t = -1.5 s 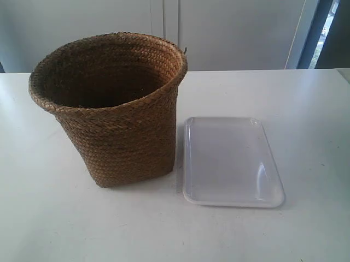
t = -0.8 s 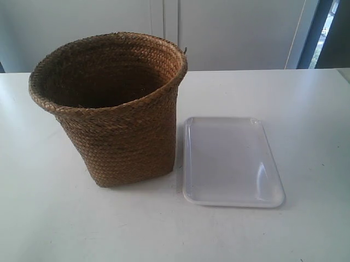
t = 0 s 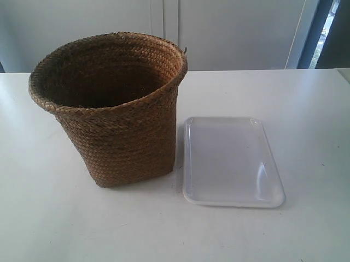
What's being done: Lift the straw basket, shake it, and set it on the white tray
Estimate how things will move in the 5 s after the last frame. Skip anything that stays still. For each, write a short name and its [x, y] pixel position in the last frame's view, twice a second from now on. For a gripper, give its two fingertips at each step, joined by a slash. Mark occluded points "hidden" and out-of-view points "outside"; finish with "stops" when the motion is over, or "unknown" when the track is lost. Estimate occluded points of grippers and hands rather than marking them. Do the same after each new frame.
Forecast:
brown straw basket: [112, 105] [112, 105] [112, 105] [112, 105] [112, 105] [112, 105] [112, 105] [112, 105] [116, 104] [136, 50] [122, 97]
pile of red cylinders: hidden hidden hidden hidden hidden hidden hidden hidden hidden [149, 83] [140, 136]
robot's left gripper: outside outside outside outside [8, 23]/[10, 23] [12, 46]/[22, 44] [18, 62]/[55, 51] [38, 78]/[72, 66] [66, 82]/[74, 79] [58, 26]/[69, 24] [47, 64]/[57, 63]
robot's right gripper: outside outside outside outside [192, 10]/[196, 10] [173, 18]/[205, 21] [163, 40]/[193, 45] [157, 59]/[185, 64] [165, 73]/[169, 74] [199, 3]/[205, 3] [192, 83]/[198, 82]

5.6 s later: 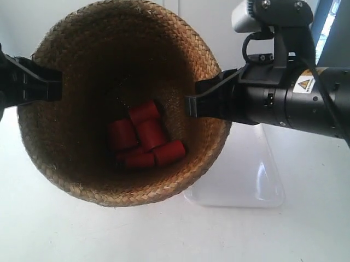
brown straw basket: [124, 103] [112, 129] [108, 98] [122, 79] [117, 104] [123, 107] [119, 112] [114, 110] [120, 107] [111, 78] [110, 112]
pile of red cylinders: [144, 138] [137, 172] [130, 141] [136, 109] [134, 135] [144, 136] [140, 144] [136, 147] [140, 142] [143, 121] [137, 147]
robot's left gripper: [50, 73]/[61, 73] [44, 78]/[55, 79] [31, 24]/[42, 26] [61, 53]/[72, 54] [52, 56]/[63, 58] [38, 29]/[49, 30] [59, 66]/[70, 67] [47, 52]/[58, 53] [55, 58]/[66, 59] [34, 30]/[45, 31] [37, 23]/[48, 24]
robot's right gripper: [196, 90]/[202, 89] [185, 99]/[191, 98] [201, 56]/[207, 55] [197, 76]/[203, 75] [181, 97]/[186, 96] [197, 42]/[203, 41] [193, 82]/[198, 81] [188, 71]/[194, 70] [190, 82]/[195, 82] [189, 48]/[195, 47] [192, 39]/[198, 38]

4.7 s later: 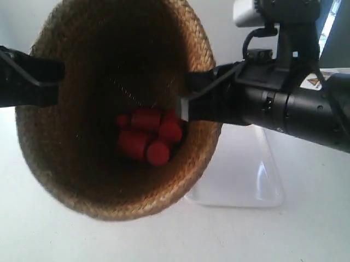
brown straw basket: [119, 104] [103, 117] [109, 80] [111, 107] [108, 91] [101, 91] [97, 72] [99, 65] [103, 86] [135, 98] [193, 98]
pile of red cylinders: [149, 136] [129, 154] [133, 122] [139, 147] [141, 126] [135, 133] [124, 116] [129, 107] [135, 123] [149, 148] [192, 158]
robot's left gripper: [53, 60]/[64, 60] [48, 62]/[59, 63] [35, 27]/[46, 29] [47, 49]/[57, 50] [54, 62]/[65, 63] [53, 70]/[64, 72] [29, 50]/[40, 52] [36, 33]/[48, 35] [49, 74]/[60, 76] [71, 63]/[82, 63] [122, 53]/[133, 51]
robot's right gripper: [186, 75]/[191, 74] [171, 92]/[176, 90] [188, 52]/[194, 51] [199, 55]/[205, 54] [185, 80]/[190, 79] [158, 91]/[163, 89] [147, 78]/[153, 75] [180, 43]/[186, 41] [161, 91]/[167, 89] [186, 84]/[192, 83] [272, 73]/[278, 72]

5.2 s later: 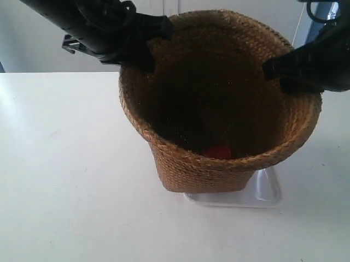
brown straw basket: [218, 99] [236, 98] [243, 104] [244, 110] stops
pile of red cylinders: [215, 158] [230, 150] [237, 151] [237, 154] hidden hidden hidden hidden hidden hidden hidden
robot's left gripper: [150, 64]/[160, 61] [178, 66]/[187, 63] [184, 74]/[193, 71] [186, 77]/[195, 75] [174, 79]/[210, 71] [136, 29]/[172, 29] [126, 46]/[129, 46] [97, 52]/[99, 53] outside outside outside
robot's right gripper: [286, 86]/[291, 85] [303, 74]/[308, 73] [298, 89]/[303, 88] [295, 91]/[312, 88] [282, 90]/[326, 82] [312, 20]/outside [315, 45]/[338, 41] [334, 59]/[335, 59] [343, 54]/[344, 54] stops

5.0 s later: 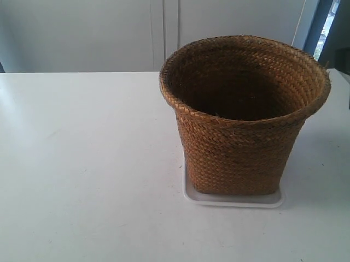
robot's right gripper: [343, 55]/[343, 55] [343, 55]/[343, 55] [343, 55]/[343, 55] [343, 55]/[343, 55] [343, 55]/[343, 55] [343, 55]/[343, 55] outside outside outside stops

